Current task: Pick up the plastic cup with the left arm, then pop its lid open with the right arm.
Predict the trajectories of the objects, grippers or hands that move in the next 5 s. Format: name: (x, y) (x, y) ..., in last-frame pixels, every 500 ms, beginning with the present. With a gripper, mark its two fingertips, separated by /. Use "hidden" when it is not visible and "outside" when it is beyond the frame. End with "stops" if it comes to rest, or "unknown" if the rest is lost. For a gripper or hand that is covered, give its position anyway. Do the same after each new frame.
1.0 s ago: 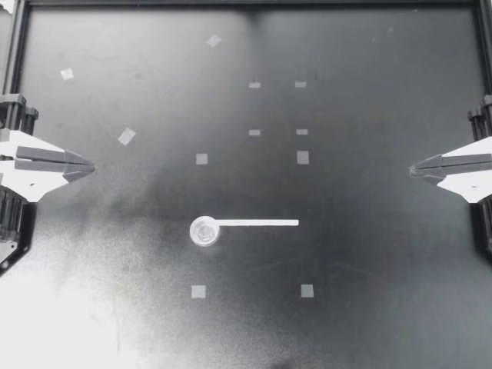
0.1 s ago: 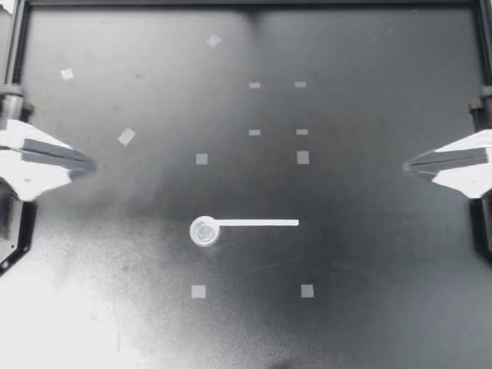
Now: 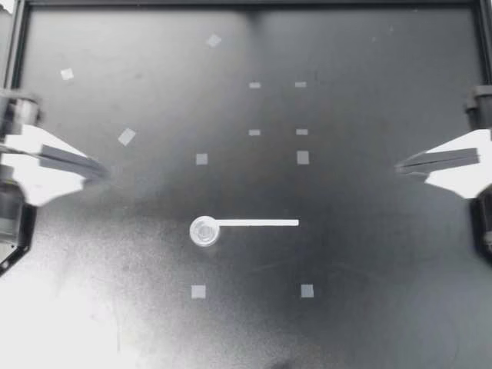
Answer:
robot's left gripper: (100, 173)/(100, 173) (159, 209)/(159, 209) (173, 195)/(173, 240) (172, 203)/(173, 243) (174, 203)/(175, 243) (179, 205)/(181, 243) (186, 208)/(187, 245) (191, 211)/(193, 249) (200, 211)/(201, 249) (204, 216)/(206, 251) (204, 225)/(204, 241)
robot's right gripper: (406, 163)/(406, 163) (328, 191)/(328, 191) (269, 220)/(269, 220) (252, 223)/(252, 223) (249, 225)/(249, 225) (224, 230)/(224, 230) (214, 232)/(214, 232) (219, 226)/(219, 226) (221, 228)/(221, 228) (221, 228)/(221, 228) (229, 227)/(230, 225)

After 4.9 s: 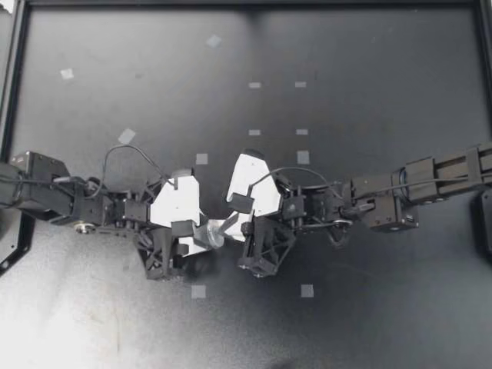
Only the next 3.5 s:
clear plastic cup with lid: (209, 235) (206, 208) (210, 194) (212, 197) (213, 200) stops
robot's left gripper: (206, 225)/(207, 242) (198, 193)/(198, 211) (207, 183)/(207, 203) (212, 195)/(212, 211) (204, 202)/(206, 214) stops
robot's right gripper: (223, 228)/(223, 228) (268, 194)/(278, 182) (245, 194)/(233, 200) (262, 171)/(242, 175) (271, 181)/(251, 176) (269, 185)/(251, 179) stops

